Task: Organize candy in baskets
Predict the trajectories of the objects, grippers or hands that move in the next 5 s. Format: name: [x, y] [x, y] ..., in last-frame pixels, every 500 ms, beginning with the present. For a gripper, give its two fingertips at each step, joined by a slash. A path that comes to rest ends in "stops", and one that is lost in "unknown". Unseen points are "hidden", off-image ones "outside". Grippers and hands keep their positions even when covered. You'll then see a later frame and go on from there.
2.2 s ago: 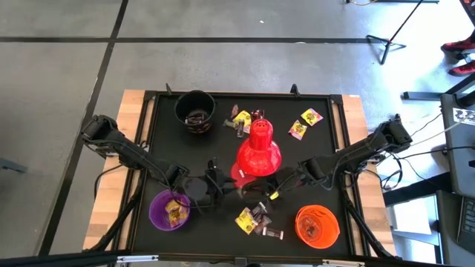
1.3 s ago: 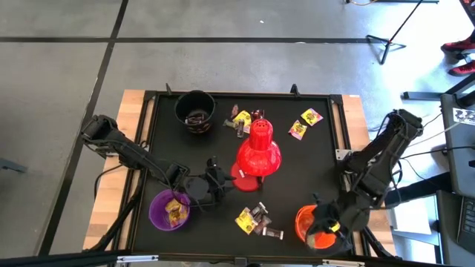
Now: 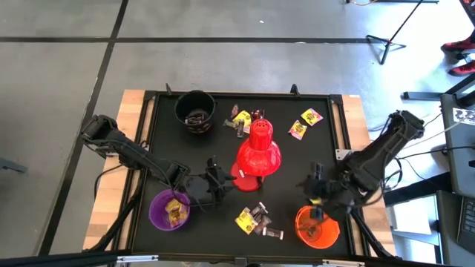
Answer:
right gripper: [296, 185]/[299, 200] [283, 171]/[281, 185] [281, 169]/[281, 180] [279, 163]/[279, 173] [275, 153]/[274, 164] [284, 141]/[282, 151] [291, 130]/[289, 139] [294, 128]/[291, 134] [293, 131]/[291, 136] [286, 140]/[285, 144] [280, 148]/[280, 152]

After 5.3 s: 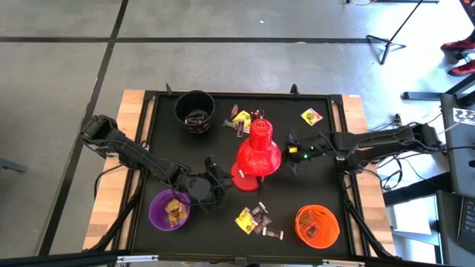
yellow and pink candy packet: hidden hidden hidden [248, 181] [248, 181] [247, 180] [247, 180] [247, 180] [249, 190] [243, 197] [243, 197]
left gripper: [234, 176]/[233, 185] [235, 173]/[236, 183] [237, 171]/[238, 180] [238, 169]/[241, 178] [238, 169]/[241, 180] [238, 169]/[241, 181] [238, 168]/[242, 180] [238, 168]/[242, 179] [239, 169]/[243, 181] [241, 177]/[241, 190] [242, 183]/[242, 195]
right gripper: [276, 154]/[276, 156] [268, 163]/[268, 165] [259, 172]/[260, 175] [252, 179]/[253, 182] [251, 179]/[252, 182] [250, 179]/[251, 182] [250, 179]/[250, 182] [250, 179]/[251, 182] [253, 188]/[254, 191] [246, 194]/[247, 197] [246, 195]/[247, 198]

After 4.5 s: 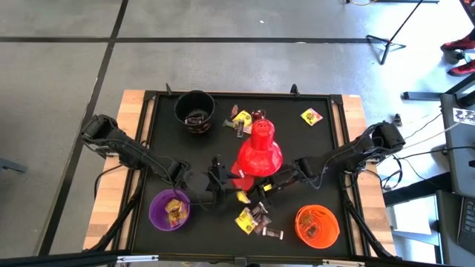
yellow and pink candy packet: [243, 197] [243, 197] [243, 197] [240, 197] [226, 199] [194, 206] [175, 206] [172, 201] [172, 201] [172, 203] [172, 205]
left gripper: [241, 177]/[241, 190] [242, 183]/[242, 195] [239, 189]/[243, 196] [238, 194]/[240, 197] [224, 197]/[225, 199] [193, 204]/[193, 206] [175, 203]/[175, 205] [171, 198]/[171, 201] [171, 195]/[171, 200] [171, 193]/[170, 200] [171, 190]/[170, 200]
right gripper: [246, 194]/[247, 197] [246, 195]/[247, 198] [245, 194]/[247, 198] [243, 193]/[247, 203] [243, 193]/[248, 205] [243, 194]/[248, 205] [243, 194]/[248, 205] [243, 193]/[247, 205] [243, 190]/[248, 202] [244, 187]/[249, 199] [245, 184]/[250, 196]

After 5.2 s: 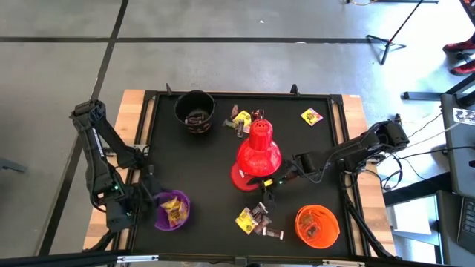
left gripper: [171, 189]/[170, 200] [185, 183]/[181, 196] [200, 190]/[194, 203] [204, 188]/[199, 200] [203, 187]/[198, 198] [199, 178]/[196, 189] [198, 177]/[195, 187] [198, 177]/[195, 187] [199, 177]/[197, 187] stops
right gripper: [246, 183]/[250, 194] [259, 167]/[260, 177] [268, 154]/[268, 164] [274, 151]/[273, 161] [278, 151]/[278, 161] [289, 147]/[288, 156] [295, 138]/[292, 147] [299, 128]/[296, 137] [307, 116]/[302, 124] [311, 114]/[306, 122] [310, 113]/[305, 122]

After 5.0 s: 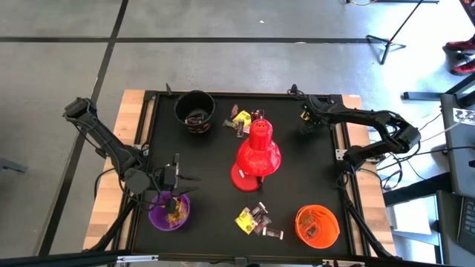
yellow and pink candy packet: [311, 116] hidden hidden hidden hidden hidden [295, 131] hidden [243, 196] [225, 208] [217, 200]
left gripper: [201, 179]/[199, 188] [201, 179]/[199, 188] [202, 177]/[200, 186] [202, 177]/[201, 185] [202, 177]/[201, 185] [202, 177]/[201, 185] [203, 176]/[202, 185] [212, 175]/[210, 186] [226, 178]/[223, 192] [227, 192]/[216, 207] [223, 198]/[217, 213]
right gripper: [310, 113]/[305, 122] [308, 114]/[304, 123] [306, 114]/[302, 123] [306, 113]/[302, 122] [305, 115]/[302, 121] [300, 122]/[299, 125] [290, 145]/[290, 148] [271, 176]/[272, 178] [247, 195]/[248, 198] [229, 209]/[231, 211] [223, 199]/[224, 202]

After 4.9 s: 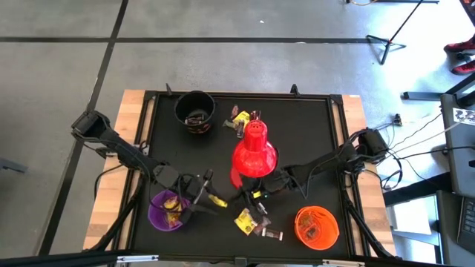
yellow and pink candy packet: [217, 200] [217, 199] [216, 198] [190, 188] [166, 198] [168, 208] [169, 212] stops
left gripper: [224, 199]/[218, 214] [218, 197]/[214, 206] [212, 195]/[211, 198] [186, 185]/[185, 188] [163, 194]/[162, 197] [168, 193]/[161, 202] [178, 188]/[169, 199] [192, 180]/[185, 190] [206, 171]/[200, 181] [210, 164]/[208, 175] [210, 165]/[206, 176]
right gripper: [223, 200]/[224, 202] [223, 198]/[224, 201] [223, 197]/[224, 200] [228, 190]/[238, 196] [226, 177]/[226, 189] [227, 172]/[226, 184] [231, 171]/[230, 182] [237, 173]/[237, 183] [243, 175]/[244, 184] [249, 176]/[251, 188] [258, 180]/[260, 194]

